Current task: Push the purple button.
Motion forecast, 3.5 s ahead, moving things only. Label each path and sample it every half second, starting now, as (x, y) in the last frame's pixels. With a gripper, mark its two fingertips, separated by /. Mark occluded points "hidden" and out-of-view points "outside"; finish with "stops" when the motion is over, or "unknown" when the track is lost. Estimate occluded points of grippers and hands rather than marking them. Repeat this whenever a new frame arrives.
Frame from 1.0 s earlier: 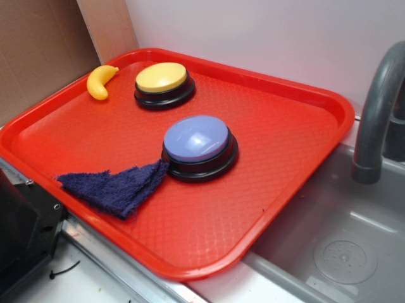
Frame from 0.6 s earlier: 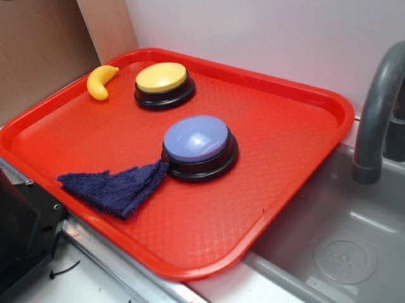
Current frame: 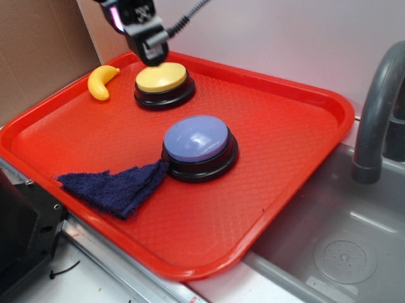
robot's right gripper: (136, 40)/(159, 63) (177, 90)/(196, 117) (181, 98)/(200, 125) (207, 121)/(226, 149) (194, 114)/(210, 143) (181, 96)/(198, 124) (176, 81)/(193, 110) (167, 66)/(185, 94)

